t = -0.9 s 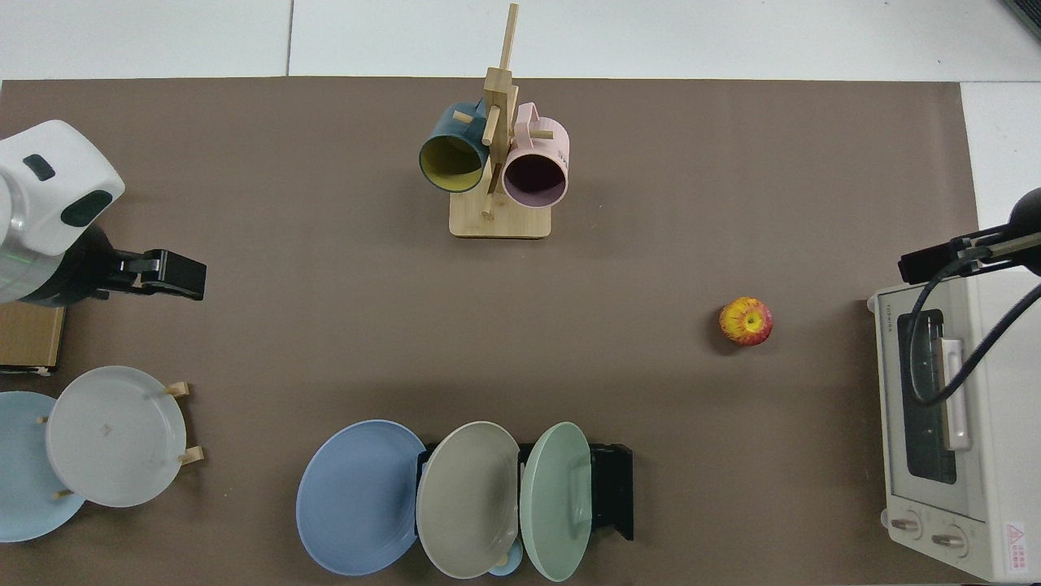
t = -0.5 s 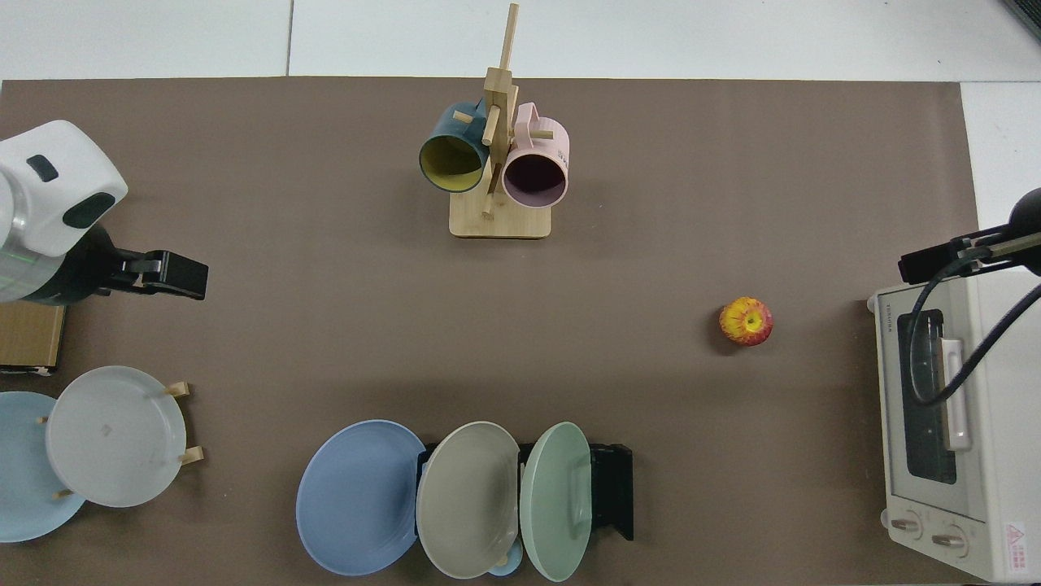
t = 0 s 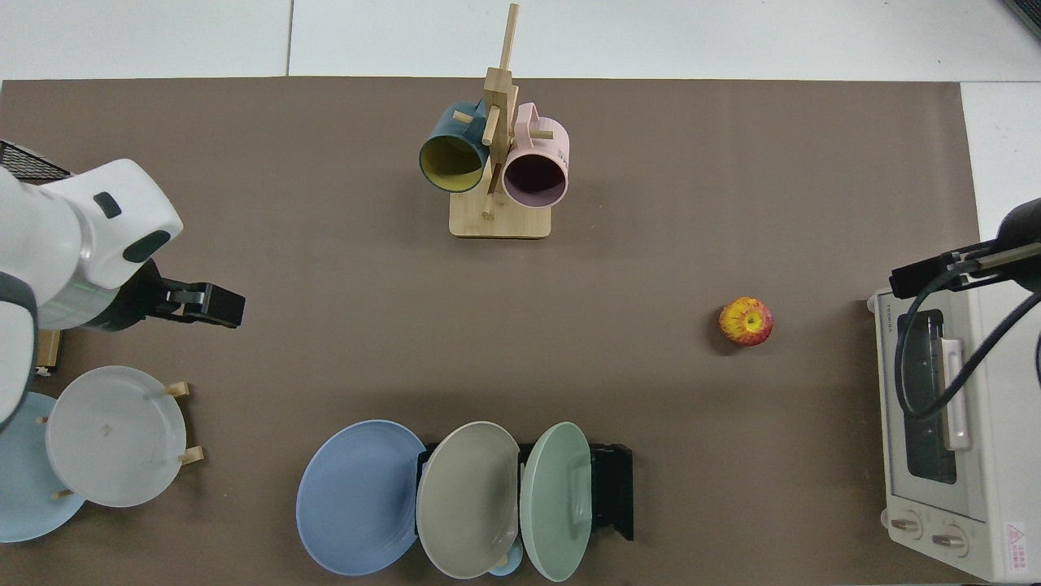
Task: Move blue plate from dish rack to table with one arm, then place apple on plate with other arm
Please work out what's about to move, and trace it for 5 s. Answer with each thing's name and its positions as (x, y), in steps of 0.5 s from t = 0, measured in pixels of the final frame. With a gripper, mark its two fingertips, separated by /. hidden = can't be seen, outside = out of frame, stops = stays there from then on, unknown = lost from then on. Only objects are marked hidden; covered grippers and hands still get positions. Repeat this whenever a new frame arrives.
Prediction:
blue plate: (361, 496) (361, 496) (361, 496) (361, 496) (361, 496) (361, 496) (361, 496) (361, 495) (340, 441) (333, 356) (405, 330)
red-yellow apple: (745, 321) (745, 321) (745, 321) (745, 321) (745, 321) (745, 321) (745, 321) (745, 320) (751, 312) (797, 272) (829, 282)
robot's left gripper: (236, 322)/(152, 314) (277, 388)/(197, 375) (287, 406)/(209, 390) (299, 443)/(227, 414) (317, 454)/(248, 424) (355, 479)/(289, 454) (350, 483)/(293, 464) (314, 476)/(309, 475) (278, 448)/(272, 448) (268, 349)/(262, 348) (346, 328)/(341, 328)
robot's right gripper: (986, 267)/(899, 287) (893, 271)/(820, 281) (800, 284)/(738, 289) (787, 301)/(728, 305) (777, 308)/(720, 313) (773, 306)/(721, 310) (766, 307)/(726, 310) (766, 306)/(726, 310) (770, 298)/(729, 301) (823, 252)/(773, 256) (858, 259)/(802, 264)

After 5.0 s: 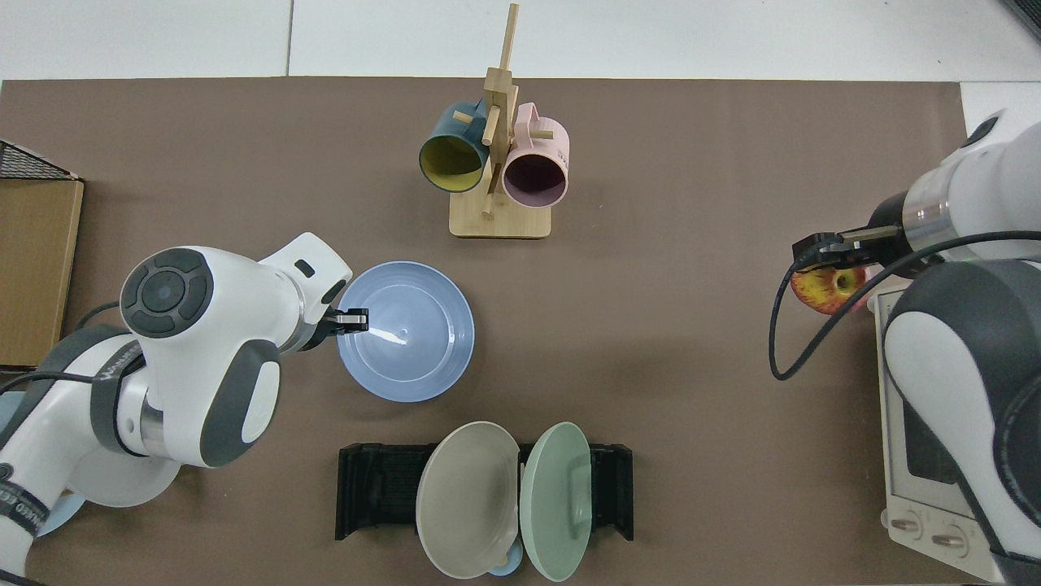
blue plate: (405, 330) (445, 318) (468, 312) (461, 313) stops
red-yellow apple: (830, 282) (757, 282) (669, 280) (577, 285) (514, 306) (473, 324) (464, 335) stops
robot's left gripper: (345, 328)/(341, 328) (391, 315)/(388, 316) (425, 316)/(410, 318) (363, 312)/(307, 308) (244, 286)/(178, 278) (159, 285)/(81, 273) (138, 293)/(57, 281) (111, 283)/(24, 270) (110, 282)/(22, 270) (106, 279)/(16, 267) (104, 275)/(10, 264)
robot's right gripper: (857, 259)/(802, 264) (837, 257)/(780, 259) (704, 262)/(651, 256) (603, 275)/(554, 264) (543, 291)/(497, 279) (488, 320)/(446, 310) (496, 332)/(445, 321) (547, 294)/(485, 286) (744, 263)/(670, 275) (936, 266)/(849, 286) (948, 270)/(861, 288)

